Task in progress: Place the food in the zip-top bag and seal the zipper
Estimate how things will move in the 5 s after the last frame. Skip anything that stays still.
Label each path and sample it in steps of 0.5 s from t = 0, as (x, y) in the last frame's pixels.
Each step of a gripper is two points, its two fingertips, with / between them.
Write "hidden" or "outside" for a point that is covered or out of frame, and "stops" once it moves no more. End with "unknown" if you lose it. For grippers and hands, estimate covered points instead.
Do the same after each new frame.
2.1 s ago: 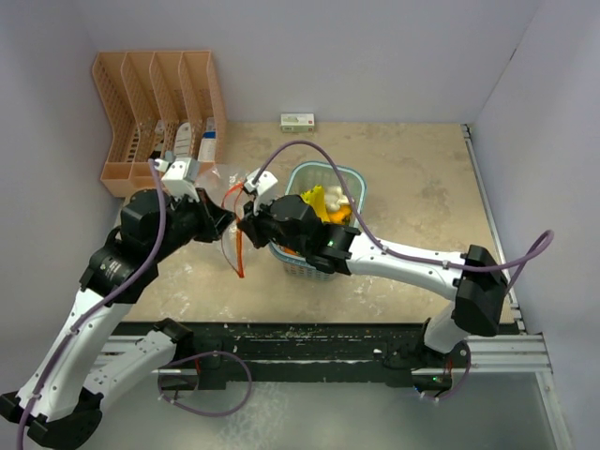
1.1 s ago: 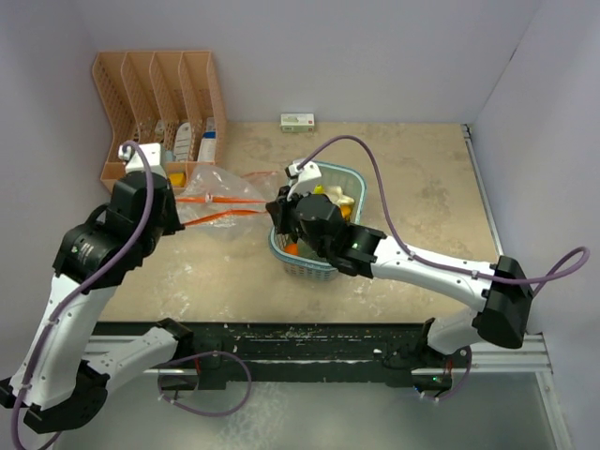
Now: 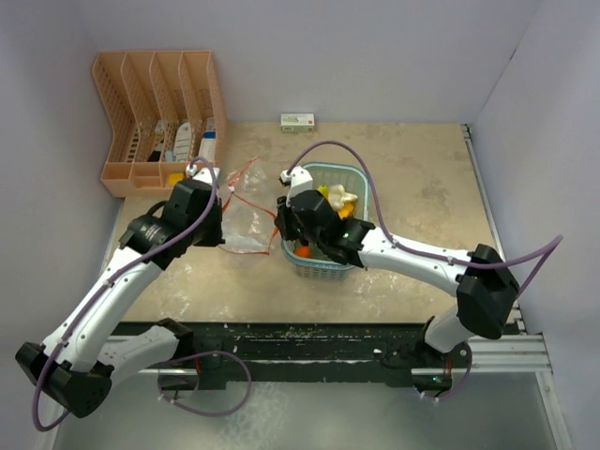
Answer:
robot's right gripper: (275, 221)/(280, 219) (249, 212)/(268, 200) (264, 207)/(283, 200) (254, 219)/(281, 201) (292, 223)/(322, 211) (328, 238)/(359, 235) (345, 234)/(365, 233) (343, 237)/(355, 235) (344, 243)/(353, 242) (346, 249)/(350, 248) (348, 245)/(349, 245)

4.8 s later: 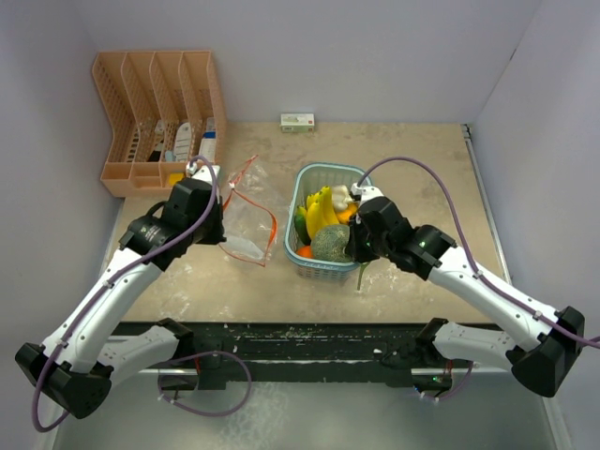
clear zip-top bag with orange zipper: (248, 229) (248, 229) (248, 229) (248, 229) (247, 227) (243, 230) (239, 229) (237, 228) (235, 229) (242, 225) (247, 223)
green netted melon with stem: (333, 244) (321, 223) (277, 220) (262, 226) (251, 224) (249, 226) (245, 223) (237, 232) (234, 246) (246, 233) (256, 223)
bunch of yellow bananas: (322, 214) (328, 219) (329, 221) stops
robot's left gripper: (222, 229)/(222, 229) (222, 229)/(222, 229) (222, 229)/(222, 229) (223, 229)/(223, 229) (222, 230)/(222, 230) (226, 220)/(226, 220) (234, 219)/(234, 219) (233, 234)/(233, 234) (229, 218)/(229, 218) (218, 212)/(218, 212) (218, 228)/(218, 228)
robot's right gripper: (347, 250)/(347, 250) (340, 227)/(341, 227) (302, 220)/(302, 220) (283, 230)/(283, 230) (268, 219)/(268, 219) (263, 234)/(264, 234) (249, 219)/(249, 219) (230, 218)/(250, 208) (254, 218)/(279, 204) (270, 222)/(270, 222) (249, 203)/(249, 203)

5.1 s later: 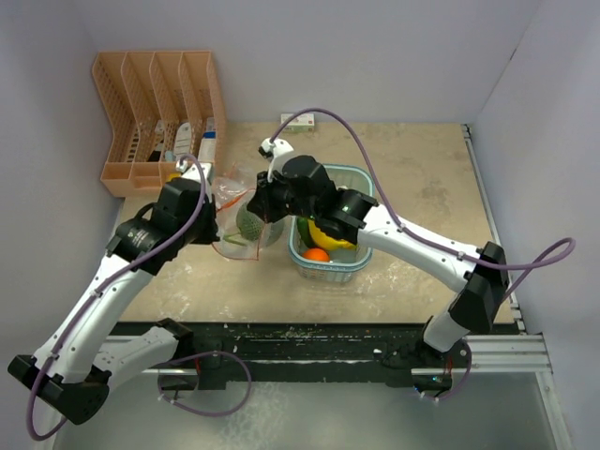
clear zip-top bag with orange zipper: (247, 223) (235, 238) (236, 241) (237, 245) (237, 246) (236, 248) stops
light blue plastic basket: (332, 222) (332, 222) (332, 222) (332, 222) (340, 222) (349, 222) (352, 222) (352, 222) (348, 221) stops
green netted melon with stem: (257, 221) (236, 254) (236, 255) (235, 257) (235, 257) stops
bunch of yellow bananas: (330, 224) (330, 224) (330, 225) (331, 226) (339, 226) (346, 226) (350, 226) (350, 226) (346, 225) stops
dark green cucumber: (305, 230) (305, 230) (305, 230) (305, 230) (313, 230) (321, 230) (324, 230) (324, 230) (321, 228) (321, 227) hidden
small orange fruit: (316, 257) (316, 257) (316, 257) (316, 257) (324, 256) (333, 256) (337, 256) (337, 256) (331, 254) stops
robot's right gripper: (247, 207)/(248, 206) (267, 223)/(297, 209) (317, 215)/(351, 213) (309, 211)/(338, 209) (318, 209)/(334, 208) (333, 207)/(339, 207) (329, 208)/(351, 207) (318, 228)/(335, 227) (318, 237)/(327, 236) (315, 227)/(334, 226) (316, 248)/(345, 244)

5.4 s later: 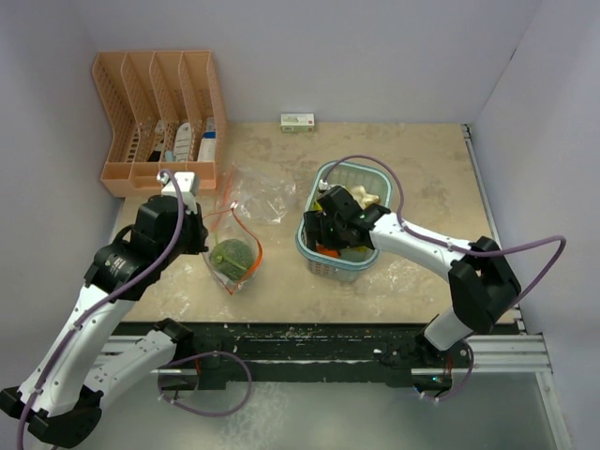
light blue plastic basket: (343, 220) (342, 220) (342, 220) (342, 220) (344, 222) (348, 225) (351, 226) (351, 226) (351, 226) (355, 226) (358, 226)
bunch of yellow bananas: (341, 222) (341, 222) (341, 222) (341, 222) (343, 225) (347, 228) (348, 227) (348, 230) (349, 235) (354, 214) (357, 200)
dark green cucumber: hidden hidden (316, 226) (316, 226) (318, 229) (321, 233) (322, 234) (322, 235) (323, 235) (339, 244) (350, 250)
small orange fruit: (327, 251) (325, 251) (324, 251) (324, 251) (327, 254) (332, 259) (335, 261) (335, 261) (336, 261) (339, 261) (342, 262)
robot's right gripper: (308, 250)/(337, 246) (316, 250)/(338, 247) (341, 197)/(372, 200) (343, 182)/(367, 192) (326, 181)/(348, 189) (337, 191)/(355, 196) (351, 169)/(362, 171) (328, 196)/(352, 200) (329, 214)/(344, 216) (343, 204)/(353, 205) (372, 181)/(383, 184)

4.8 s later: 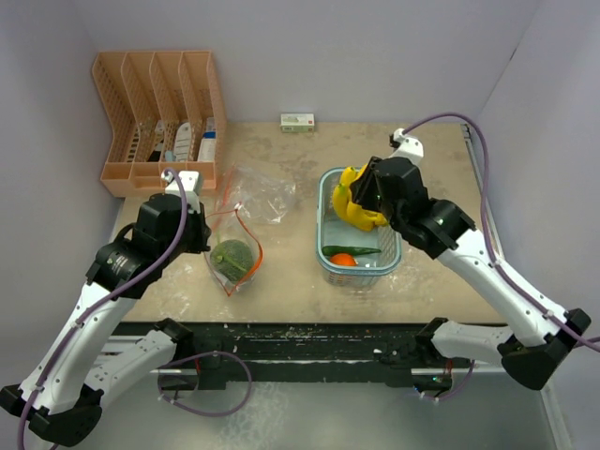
light blue plastic basket: (358, 226) (358, 226) (358, 226) (344, 225) (340, 225) stops
bunch of yellow bananas: (357, 200) hidden hidden (410, 234) (402, 229) (398, 224) (396, 220) stops
white garlic bulb: hidden hidden (362, 202) (349, 202) (327, 207) (322, 208) (322, 209) (323, 211) hidden (314, 196) (270, 223)
yellow bell pepper: hidden hidden (363, 218) (353, 218) (347, 216) (347, 216) (346, 217) (344, 217) (346, 218) (348, 219) hidden
dark green cucumber: (350, 250) (350, 250) (350, 250) (337, 250) stops
small orange fruit: (342, 262) (342, 262) (342, 262) (330, 260) stops
robot's right gripper: (355, 184)/(365, 187) (417, 178)/(428, 183) (428, 208)/(437, 213) (398, 216)/(414, 224) (391, 187)/(424, 200) (328, 179)/(361, 177) (318, 194)/(345, 192) (315, 206)/(337, 206) (327, 211)/(329, 211) (326, 187)/(329, 186) (260, 236)/(263, 233)

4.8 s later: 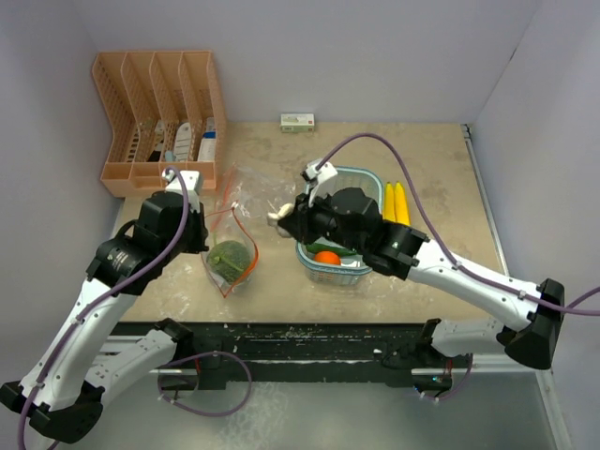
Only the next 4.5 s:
white garlic bulb: (282, 218) (246, 231) (225, 245) (234, 261) (241, 269) stops
robot's right gripper: (281, 219)/(284, 217) (231, 255)/(235, 252) (212, 244)/(236, 230) (238, 234)/(267, 220) (318, 207)/(353, 208) (321, 212)/(354, 210) (328, 214)/(359, 211) (337, 209)/(350, 208) (323, 214)/(352, 210) (328, 223)/(358, 217)

